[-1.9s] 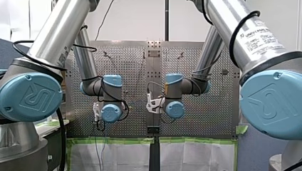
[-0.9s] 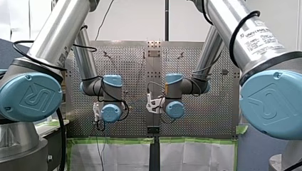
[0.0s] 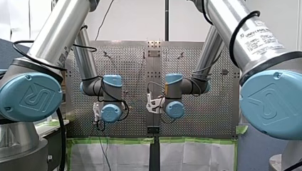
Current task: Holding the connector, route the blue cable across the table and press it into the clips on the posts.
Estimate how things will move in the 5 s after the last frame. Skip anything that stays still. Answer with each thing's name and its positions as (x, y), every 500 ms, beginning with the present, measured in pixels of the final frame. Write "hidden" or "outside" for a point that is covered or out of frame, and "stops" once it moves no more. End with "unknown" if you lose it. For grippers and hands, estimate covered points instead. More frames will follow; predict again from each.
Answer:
blue cable: (106, 128) (106, 128) (106, 128) (106, 128) (106, 128) (105, 128) (97, 128) (96, 126) (96, 123) (95, 119) (92, 114)
robot's left gripper: (123, 103) (123, 103) (123, 103) (123, 103) (123, 105) (122, 106) (110, 105) (111, 97) (114, 97) (110, 86) (105, 77)
robot's right gripper: (161, 102) (161, 102) (161, 102) (161, 102) (161, 102) (161, 103) (155, 119) (156, 120) (149, 100) (145, 85) (140, 78)

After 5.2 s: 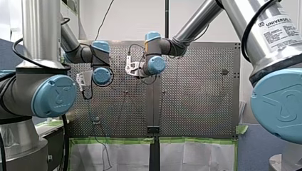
blue cable: (91, 111) (89, 108) (88, 105) (88, 103) (89, 101) (90, 99) (90, 99) (89, 99) stops
robot's left gripper: (102, 75) (97, 67) (95, 59) (96, 52) (96, 52) (96, 52) (96, 55) (97, 58) stops
robot's right gripper: (137, 75) (134, 67) (132, 57) (132, 50) (132, 42) (132, 38) (132, 33) (132, 41) (135, 42) (132, 48) (134, 50)

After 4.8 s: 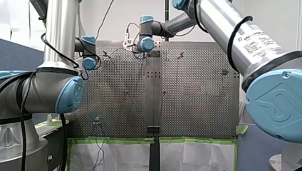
robot's left gripper: (95, 57) (95, 59) (96, 61) (94, 60) (95, 60) (101, 53) (109, 51) (112, 52) (114, 56) (114, 56) (114, 60)
robot's right gripper: (134, 50) (134, 50) (133, 54) (132, 60) (132, 60) (133, 60) (133, 60) (133, 60) (133, 61) (133, 61) (133, 63)

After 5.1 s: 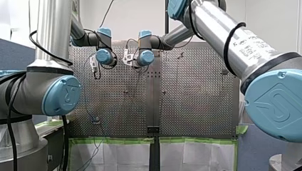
blue cable: (88, 102) (90, 104) (93, 103) (95, 102) (98, 101) (99, 98) (100, 98) stops
robot's left gripper: (114, 61) (113, 68) (111, 83) (112, 94) (115, 91) (116, 93) (118, 90) (118, 92) (115, 94) (113, 94) (116, 92)
robot's right gripper: (134, 65) (135, 72) (135, 82) (137, 88) (137, 92) (141, 91) (145, 91) (149, 89) stops

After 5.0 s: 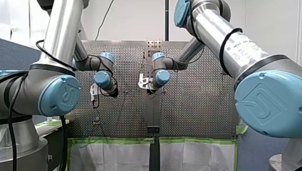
blue cable: (101, 97) (102, 96) (104, 96) (104, 95) (104, 95) (105, 95) (106, 94) (108, 90) (110, 87) stops
robot's left gripper: (116, 92) (124, 86) (133, 85) (136, 88) (139, 87) (139, 88) (137, 85) (137, 78) (136, 65) (135, 50) (136, 57)
robot's right gripper: (149, 91) (150, 89) (153, 87) (153, 87) (153, 87) (153, 87) (153, 86) (155, 72) (156, 59) (157, 56) (160, 53)

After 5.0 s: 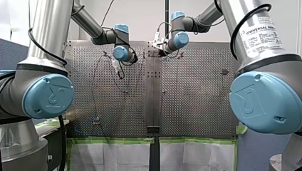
robot's left gripper: (136, 57) (136, 56) (136, 57) (134, 56) (134, 59) (134, 61) (136, 56) (142, 44) (153, 46) (159, 49) (155, 50)
robot's right gripper: (160, 53) (160, 54) (164, 54) (169, 56) (168, 56) (168, 54) (168, 52) (170, 51) stops

